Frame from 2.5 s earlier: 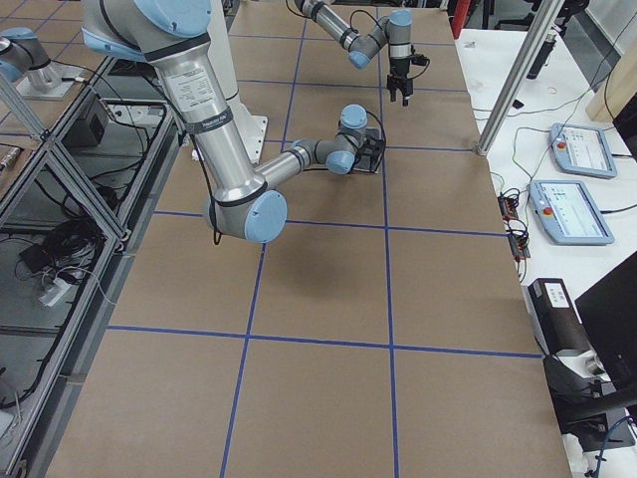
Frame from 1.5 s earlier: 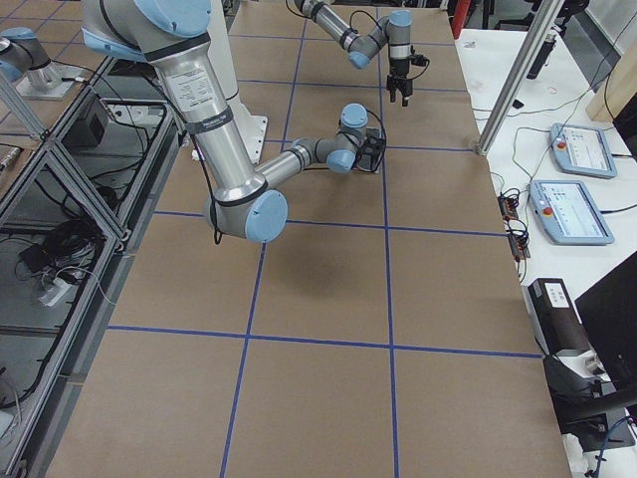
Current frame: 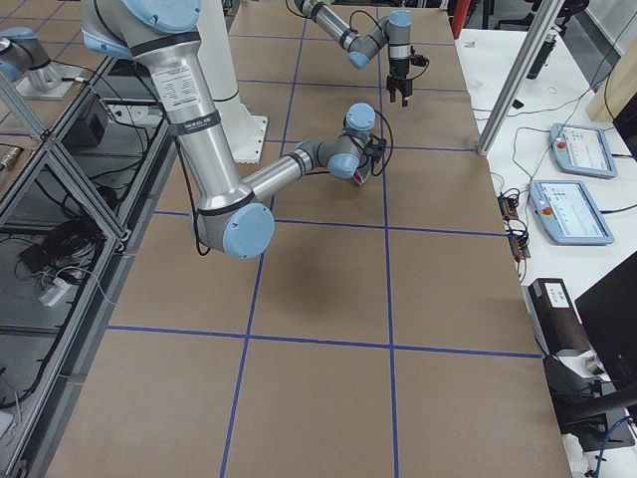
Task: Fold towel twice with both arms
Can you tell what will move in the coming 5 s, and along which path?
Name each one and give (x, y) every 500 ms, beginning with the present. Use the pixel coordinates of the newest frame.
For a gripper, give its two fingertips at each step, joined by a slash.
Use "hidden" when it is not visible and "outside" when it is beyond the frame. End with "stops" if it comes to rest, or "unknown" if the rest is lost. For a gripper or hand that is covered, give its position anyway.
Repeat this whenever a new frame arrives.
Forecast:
grey and pink towel: (357, 162) (344, 157) (335, 153) (326, 149) (321, 147) stops
robot's left gripper: (393, 97)/(404, 101) (393, 96)/(404, 100) (393, 96)/(404, 100) (393, 96)/(404, 100) (393, 96)/(404, 100) (391, 94)/(402, 97) (359, 92)/(371, 95) (321, 105)/(329, 110) (297, 120)/(304, 126) (291, 128)/(297, 134) (292, 131)/(295, 134)
robot's right gripper: (343, 153)/(343, 153) (315, 137)/(315, 137) (302, 126)/(302, 126) (307, 116)/(304, 122) (325, 104)/(316, 124) (349, 111)/(339, 132) (366, 135)/(357, 158) (370, 159)/(363, 183) stops

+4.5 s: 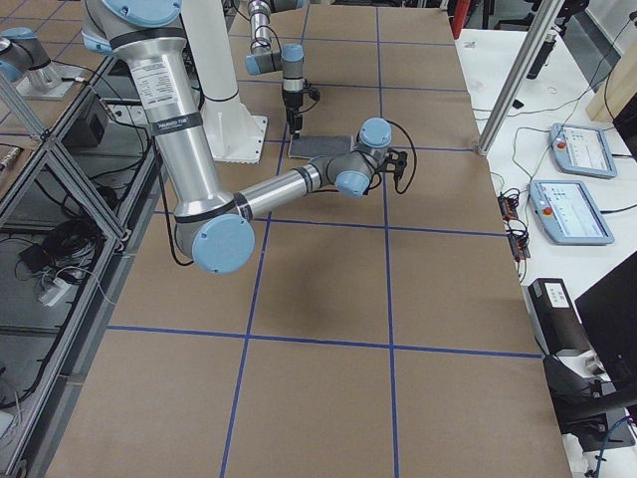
grey and pink towel: (321, 147) (321, 147) (321, 147) (324, 147) (329, 147) (334, 146) (338, 147) (342, 148) (346, 148) (349, 149) (353, 149)
robot's left gripper: (291, 128)/(297, 134) (292, 131)/(295, 134) (293, 132)/(294, 133) (298, 130)/(298, 130) (322, 122)/(322, 123) (339, 128)/(339, 128) (348, 132)/(348, 132) (354, 137)/(355, 137) (359, 136)/(360, 136) (364, 138)/(364, 138) (369, 138)/(369, 138)

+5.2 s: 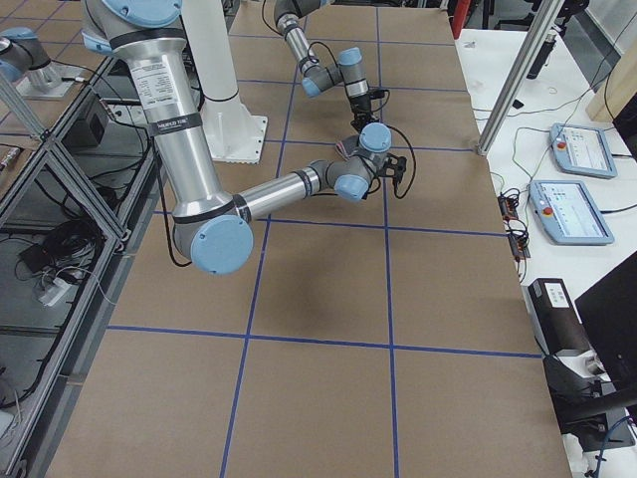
grey and pink towel: (354, 149) (360, 150) (366, 151) (369, 152) (371, 153) stops
robot's left gripper: (370, 139)/(371, 139) (377, 139)/(377, 139) (382, 142)/(382, 142) (385, 146)/(390, 145) (381, 143)/(400, 140) (392, 134)/(411, 130) (397, 114)/(415, 114) (397, 95)/(414, 95) stops
robot's right gripper: (370, 168)/(364, 191) (371, 169)/(364, 192) (370, 170)/(364, 193) (370, 170)/(364, 193) (370, 167)/(364, 191) (371, 162)/(365, 186) (368, 145)/(361, 168) (365, 139)/(361, 159) (367, 142)/(364, 156) (365, 142)/(362, 155) (361, 145)/(359, 158)

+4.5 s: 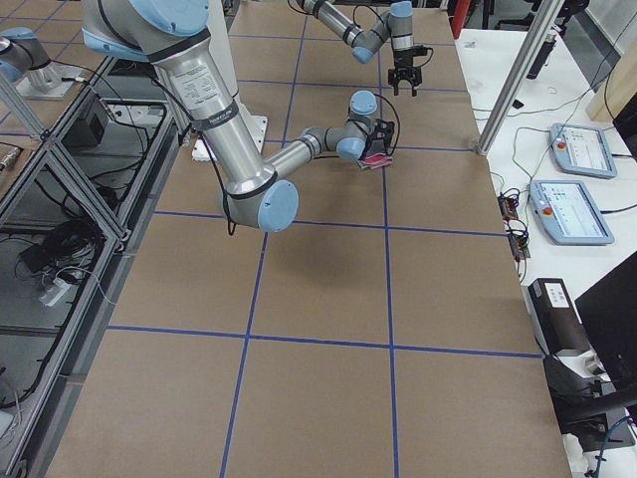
robot's left gripper: (397, 90)/(413, 91) (397, 90)/(413, 91) (397, 90)/(413, 91) (396, 90)/(413, 91) (396, 91)/(412, 92) (396, 91)/(412, 92) (396, 91)/(412, 93) (396, 92)/(412, 93) (405, 78)/(420, 78) (414, 37)/(420, 40) outside/(413, 4)
robot's right gripper: (364, 142)/(362, 155) (361, 145)/(358, 158) (362, 146)/(359, 158) (361, 152)/(360, 155) (364, 153)/(364, 153) (368, 158)/(368, 159) (366, 168)/(366, 168) (373, 159)/(372, 167) (396, 151)/(391, 174) (413, 192)/(413, 219) (420, 238)/(425, 266)

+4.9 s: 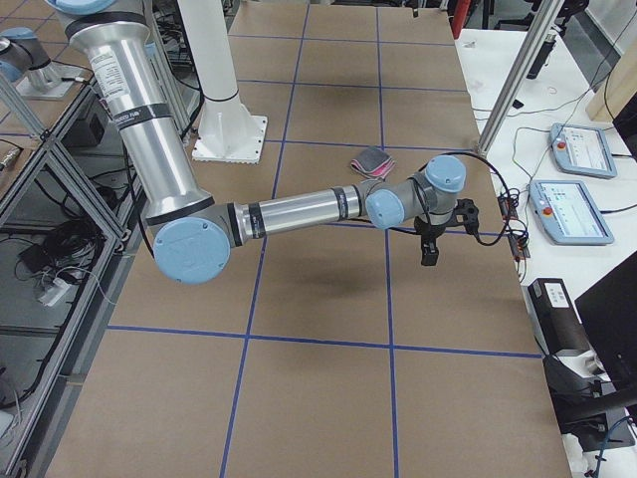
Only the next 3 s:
robot's left gripper: (414, 3)/(414, 10) outside outside outside outside stops
robot's right gripper: (420, 232)/(424, 260) (399, 251)/(406, 281) (368, 290)/(372, 322) (345, 309)/(346, 343) (343, 304)/(341, 339) (344, 298)/(341, 332) (343, 297)/(339, 332)

